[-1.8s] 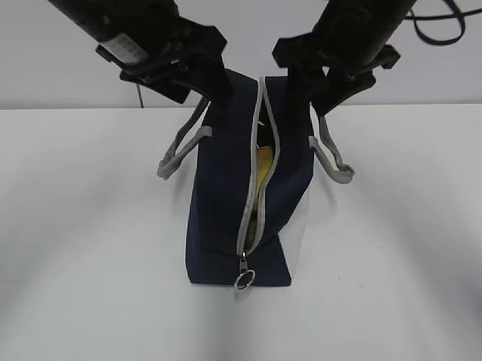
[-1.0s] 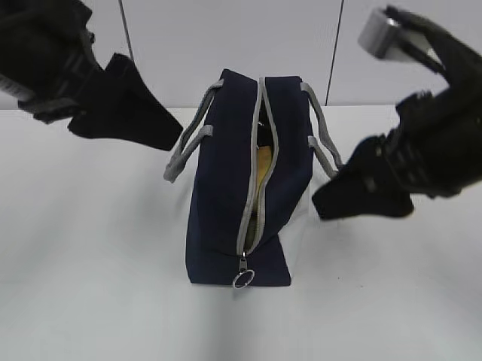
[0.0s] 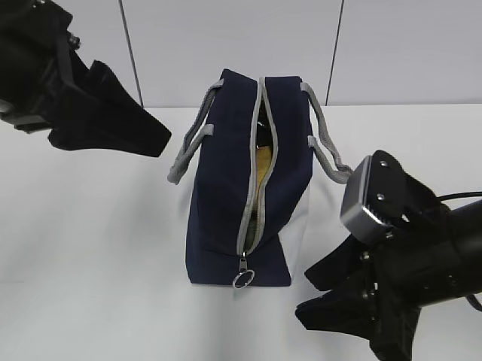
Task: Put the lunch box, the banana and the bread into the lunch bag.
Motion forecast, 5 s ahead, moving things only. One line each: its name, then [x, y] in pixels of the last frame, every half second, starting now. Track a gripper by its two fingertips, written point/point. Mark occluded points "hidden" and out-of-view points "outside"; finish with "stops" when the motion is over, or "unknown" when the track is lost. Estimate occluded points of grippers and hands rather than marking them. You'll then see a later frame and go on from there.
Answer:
robot's left gripper: [138, 125]/[162, 141] [138, 126]/[162, 142] [138, 127]/[161, 142] [137, 133]/[159, 149] [137, 134]/[159, 150] [137, 134]/[159, 150] [137, 134]/[159, 150] [137, 134]/[159, 150] [137, 135]/[158, 151] [136, 138]/[157, 155] [136, 139]/[157, 155]
robot's right gripper: [305, 323]/[310, 286] [264, 317]/[275, 281] [244, 340]/[254, 301] [239, 328]/[251, 290] [236, 326]/[249, 290] [231, 313]/[244, 278] [230, 304]/[241, 276] [236, 301]/[240, 289] [237, 298]/[239, 292] [240, 300]/[240, 300] [254, 292]/[254, 292]

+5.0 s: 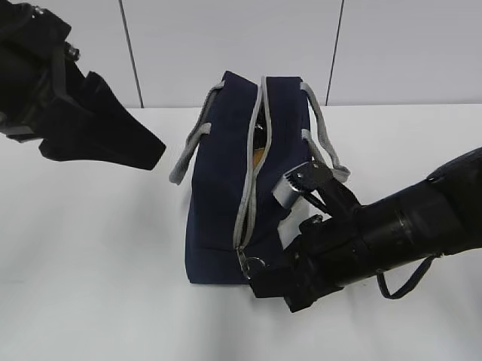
navy lunch bag: [246, 179] [246, 176] [240, 173] [239, 168] [237, 165] [235, 167] stops
robot's left gripper: [136, 139]/[157, 155] [136, 140]/[157, 156] [136, 138]/[157, 153] [133, 135]/[155, 152] [131, 137]/[154, 151] [124, 208]/[150, 226] [126, 201]/[146, 214] [119, 184]/[134, 190] [143, 190]/[154, 195] [151, 186]/[159, 189] [158, 176]/[173, 188]
robot's right gripper: [254, 292]/[254, 292] [250, 228]/[250, 228] [239, 169]/[239, 169] [237, 118]/[237, 118] [236, 92]/[236, 92] [231, 108]/[231, 108] [229, 111]/[229, 111] stops

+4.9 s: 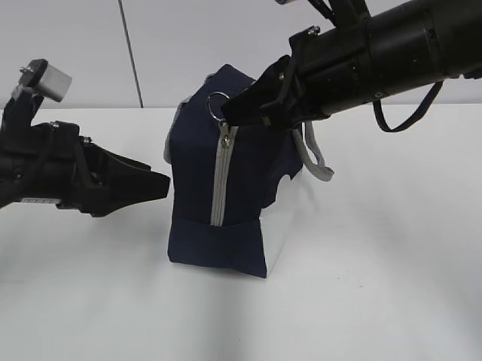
navy lunch bag: [233, 169] [233, 169] [233, 169] [234, 175] [237, 179] [239, 183] [240, 186] [241, 188] [241, 189] [242, 190] [242, 196]
robot's left gripper: [154, 177]/[169, 186] [170, 171]/[185, 185] [185, 179]/[196, 191] [203, 197]/[204, 197] [209, 198]/[209, 199] [211, 209]/[211, 209] [212, 213]/[212, 214] [196, 184]/[205, 167] [203, 177]/[214, 160] [220, 166]/[220, 166] [224, 175]/[224, 175]
robot's right gripper: [228, 114]/[228, 114] [227, 114]/[227, 114] [227, 114]/[227, 114] [225, 115]/[225, 115] [241, 66]/[241, 66] [245, 87]/[245, 87] [228, 73]/[228, 73] [243, 96]/[243, 96] [244, 97]/[244, 97] [244, 97]/[244, 97] [240, 87]/[240, 87]

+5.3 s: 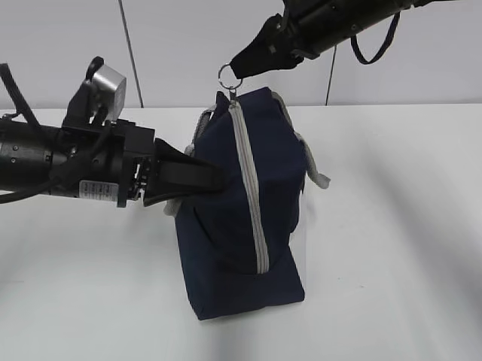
navy lunch bag: [241, 204] [239, 211] [238, 218] [236, 219] [234, 219] [233, 219] [233, 216] [233, 212] [233, 209] [230, 207] [229, 206]
robot's left gripper: [226, 185]/[226, 185] [222, 219]/[222, 219] [212, 228]/[212, 228] [175, 181]/[187, 157] [149, 99]/[166, 71] [167, 113]/[184, 92] [202, 133]/[221, 115] [217, 126]/[218, 126] [223, 97]/[223, 97] [220, 95]/[222, 94] [183, 98]/[208, 82]
robot's right gripper: [239, 70]/[239, 70] [231, 75]/[231, 75] [240, 93]/[240, 93] [239, 82]/[239, 82] [238, 83]/[238, 83] [239, 83]/[239, 83] [239, 83]/[239, 83] [240, 88]/[240, 88] [253, 106]/[253, 106] [255, 111]/[256, 110] [243, 84]/[260, 79]

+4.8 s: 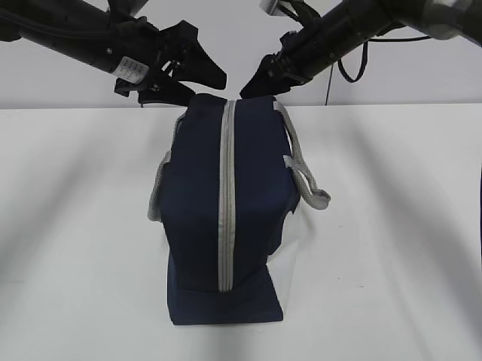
robot's left gripper: [200, 99]/[224, 84] [166, 95]/[192, 80] [71, 103]/[109, 99] [8, 117]/[51, 115] outside outside outside outside outside outside outside
robot's right gripper: [246, 100]/[258, 93] [260, 84]/[283, 83] [276, 62]/[306, 70] [317, 92]/[353, 98] [414, 131]/[458, 130] outside outside outside outside outside outside

